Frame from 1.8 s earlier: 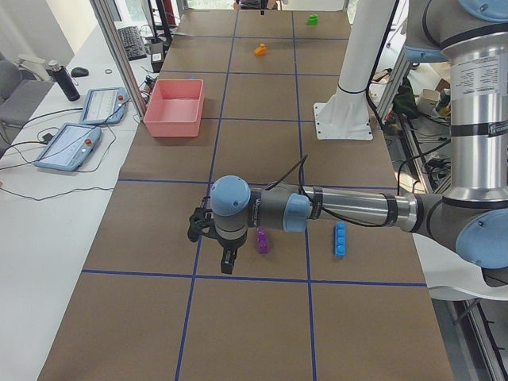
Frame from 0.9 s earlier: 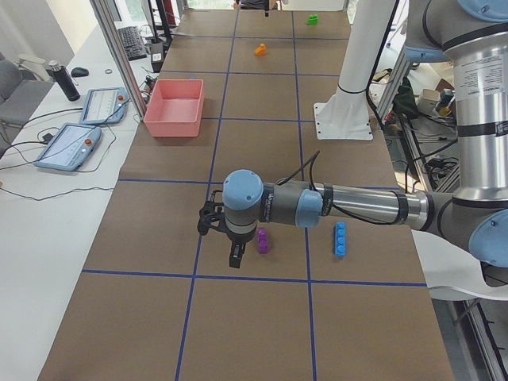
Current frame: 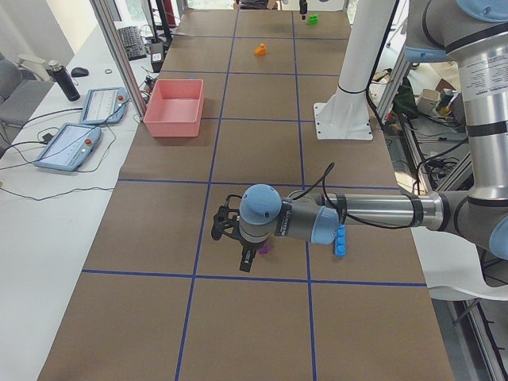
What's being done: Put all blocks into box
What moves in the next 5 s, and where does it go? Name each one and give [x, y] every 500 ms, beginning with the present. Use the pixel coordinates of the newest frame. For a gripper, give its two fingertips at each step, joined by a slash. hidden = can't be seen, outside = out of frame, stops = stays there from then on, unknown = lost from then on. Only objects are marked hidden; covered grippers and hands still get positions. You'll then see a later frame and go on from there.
green block: [313, 20] [313, 20] [313, 20] [313, 20] [313, 20] [294, 18] [267, 23] [235, 33] [207, 44] [198, 60] [190, 76]
robot's left gripper: [246, 264]/[254, 236] [247, 264]/[254, 236] [247, 262]/[255, 234] [247, 261]/[255, 233] [247, 259]/[254, 231] [244, 255]/[251, 228] [246, 235]/[252, 210] [242, 232]/[255, 214] [233, 237]/[253, 225] [235, 234]/[256, 223] [249, 236]/[269, 225]
robot's right gripper: [307, 22]/[305, 16] [310, 22]/[308, 16] [309, 23]/[307, 17] [313, 25]/[310, 20] [315, 26]/[314, 24] [302, 24]/[301, 22] [264, 24]/[264, 22] [229, 35]/[231, 33] [200, 53]/[203, 52] [186, 76]/[190, 74] [181, 88]/[186, 87]

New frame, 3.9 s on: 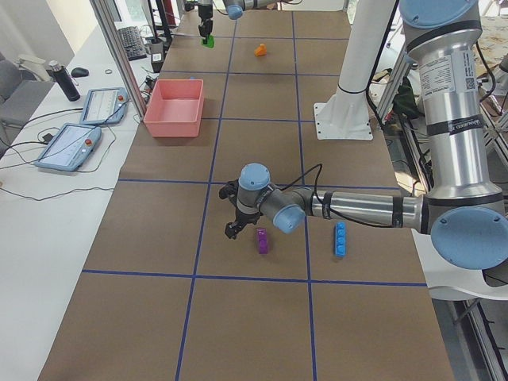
green block: [208, 41] [200, 57] [191, 73] [183, 89] [180, 97] [177, 105] [174, 113] stops
purple block: [262, 240] [262, 240] [262, 240] [261, 240] [245, 211] [228, 182] [210, 153] [176, 109] [177, 113] [179, 118] [179, 120]
robot's left gripper: [233, 237]/[252, 225] [234, 235]/[255, 223] [247, 234]/[267, 224] [253, 245]/[273, 234] [260, 247]/[269, 242] [241, 213]/[247, 208] [211, 160]/[216, 155] [181, 116]/[184, 111] [173, 107]/[175, 102] [172, 108]/[175, 101] [170, 108]/[176, 96]
robot's right gripper: [204, 48]/[207, 47] [187, 73]/[191, 71] [181, 87]/[186, 86] [180, 89]/[186, 87] [173, 80]/[184, 77] [186, 59]/[196, 55] [213, 52]/[218, 47] [233, 49]/[234, 44] [249, 52]/[249, 47] [262, 56]/[259, 51] [268, 58]/[265, 54]

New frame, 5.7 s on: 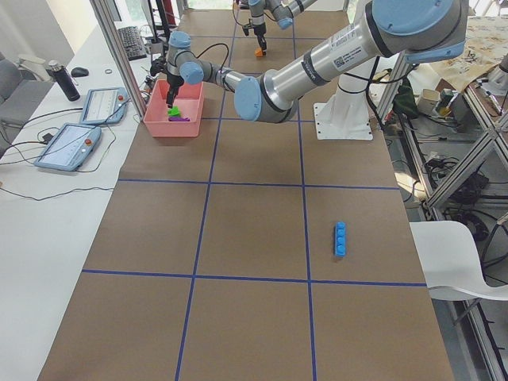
orange block: [260, 51] [245, 46] [228, 44] [205, 59] [181, 75] [183, 95] [185, 110] stops
robot's left gripper: [170, 108]/[176, 96] [170, 107]/[176, 94] [177, 108]/[183, 95] [196, 130]/[205, 117] [224, 156]/[236, 142] [260, 194]/[276, 181] [296, 220]/[317, 212] [315, 230]/[338, 228] [327, 233]/[349, 232] [329, 238]/[350, 238] [335, 242]/[354, 241]
robot's right gripper: [267, 57]/[265, 54] [264, 53]/[263, 51] [234, 48]/[234, 45] [200, 62]/[202, 59] [186, 79]/[188, 76] [186, 90]/[189, 87] [183, 90]/[188, 83] [177, 82]/[184, 75] [177, 77]/[183, 69] [180, 76]/[185, 68] [180, 73]/[185, 65]

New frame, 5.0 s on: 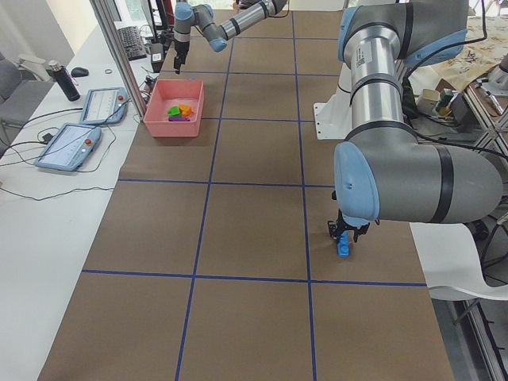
long blue block: [343, 240] [339, 223] [332, 210] [322, 199] [289, 173] [249, 142] [211, 112] [201, 109] [191, 106] [184, 104] [184, 104]
small blue block: [191, 79] [191, 79] [191, 79] [191, 79] [186, 76] [179, 72] [173, 67] hidden hidden hidden hidden
robot's left gripper: [335, 242]/[354, 241] [337, 230]/[345, 229] [321, 203]/[329, 201] [316, 197]/[323, 195] [290, 174]/[297, 171] [244, 141]/[250, 138] [210, 115]/[213, 110] [182, 99]/[185, 94] [167, 102]/[171, 93] [173, 114]/[179, 99] [178, 159]/[188, 144]
robot's right gripper: [180, 73]/[185, 65] [182, 76]/[187, 67] [187, 81]/[192, 72] [192, 86]/[196, 77] [195, 87]/[197, 83] [188, 78]/[190, 75] [175, 70]/[178, 68] [180, 86]/[183, 83] [181, 88]/[188, 83] [180, 63]/[188, 58] [208, 38]/[212, 32]

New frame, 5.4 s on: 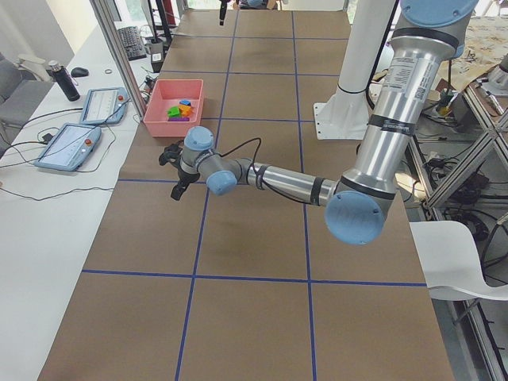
robot's left gripper: [176, 206]/[190, 189] [181, 238]/[194, 215] [218, 253]/[226, 228] [228, 262]/[234, 235] [226, 259]/[232, 233] [228, 257]/[234, 230] [225, 254]/[232, 227] [221, 251]/[229, 225] stops
robot's right gripper: [227, 25]/[229, 18] [239, 20]/[240, 13] [244, 16]/[245, 10] [248, 15]/[248, 9] [252, 12]/[251, 6] [255, 12]/[254, 6] [259, 12]/[258, 6] [258, 12]/[257, 6] stops

